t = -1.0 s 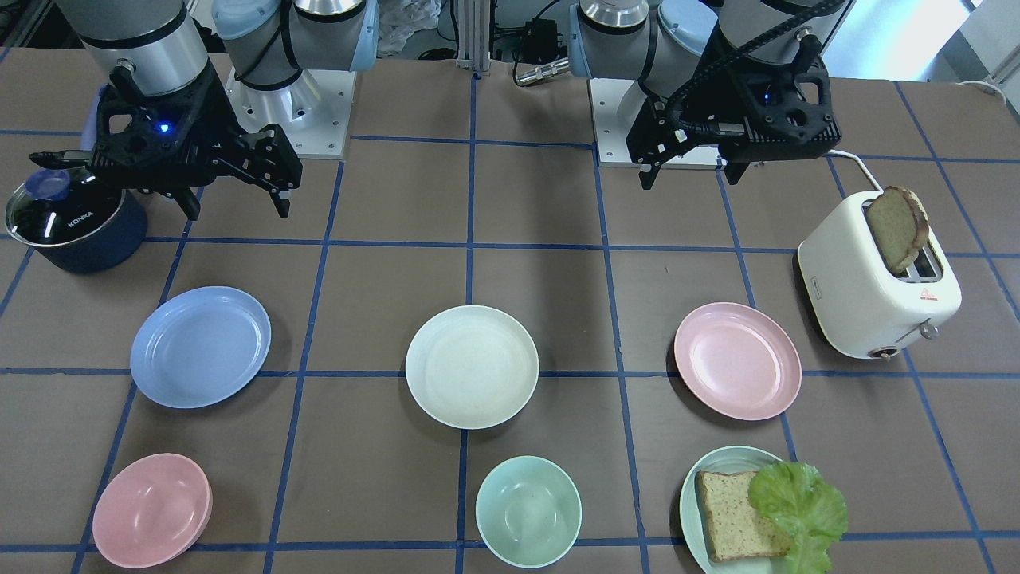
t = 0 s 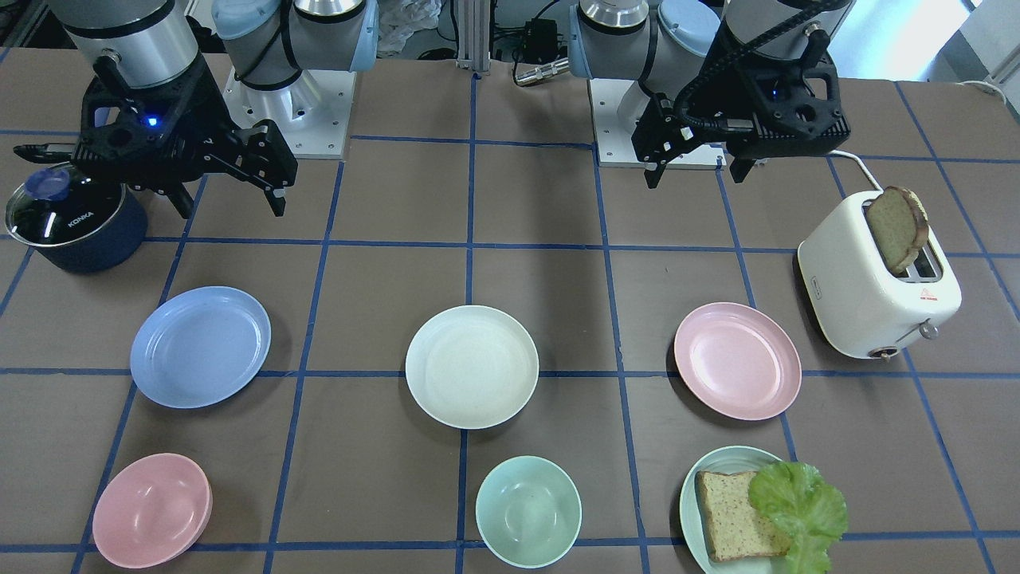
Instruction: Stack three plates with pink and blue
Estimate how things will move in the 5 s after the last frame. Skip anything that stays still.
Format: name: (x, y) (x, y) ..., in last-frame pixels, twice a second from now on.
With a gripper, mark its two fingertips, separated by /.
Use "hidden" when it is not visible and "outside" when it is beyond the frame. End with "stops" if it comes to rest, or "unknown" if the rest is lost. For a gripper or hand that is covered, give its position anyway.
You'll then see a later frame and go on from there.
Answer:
pink plate: (736, 360) (736, 360) (736, 360) (736, 360) (732, 360) (728, 359) (721, 359) (690, 360) (604, 343) (555, 347) (513, 356)
robot's left gripper: (731, 177)/(653, 183) (730, 179)/(653, 184) (726, 210)/(653, 218) (695, 288)/(634, 292) (688, 332)/(632, 330) (687, 351)/(644, 347) (662, 351)/(659, 350) (634, 351)/(631, 351) (542, 341)/(540, 341) (457, 339)/(454, 339) (413, 347)/(410, 347)
robot's right gripper: (279, 211)/(196, 213) (274, 224)/(195, 225) (250, 251)/(172, 249) (193, 270)/(120, 266) (152, 292)/(83, 289) (150, 306)/(87, 299) (154, 329)/(95, 324) (155, 342)/(102, 341) (164, 341)/(127, 342) (156, 340)/(148, 340) (144, 339)/(140, 339)

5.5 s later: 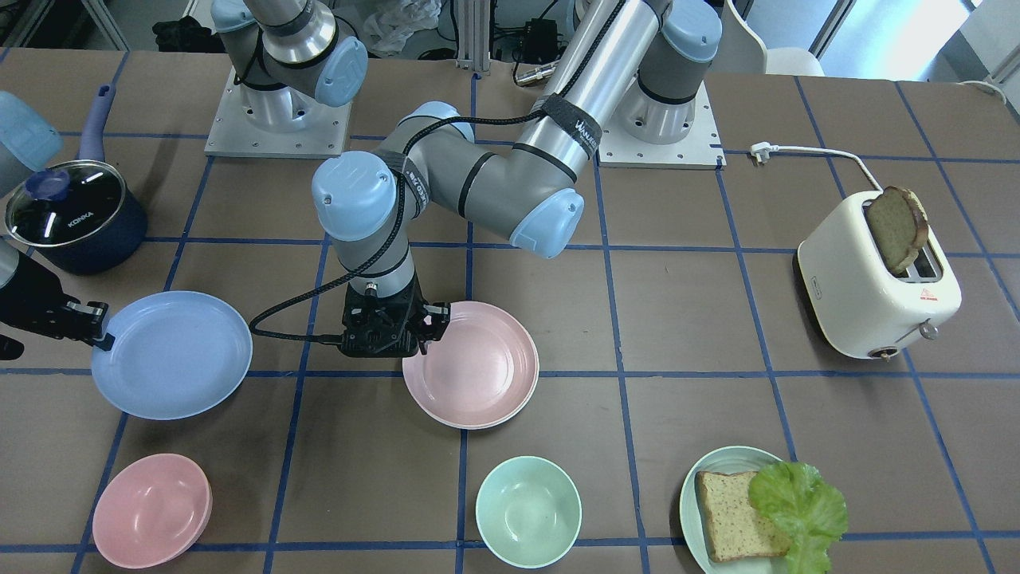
blue plate: (172, 354) (242, 354) (312, 354) (382, 354) (415, 358) (445, 362) (465, 365) stops
robot's left gripper: (422, 351)/(398, 351) (486, 340)/(419, 339) (604, 272)/(531, 270) (666, 199)/(591, 198) (679, 198)/(605, 198) (685, 200)/(610, 200) stops
robot's right gripper: (111, 345)/(108, 346) (116, 351)/(113, 351) (221, 335)/(218, 335) (329, 322)/(326, 321) (384, 325)/(381, 324) (396, 332)/(394, 331) (409, 337)/(387, 327) (375, 360)/(317, 342) (269, 344)/(195, 325) (264, 246)/(182, 237) (271, 216)/(189, 211)

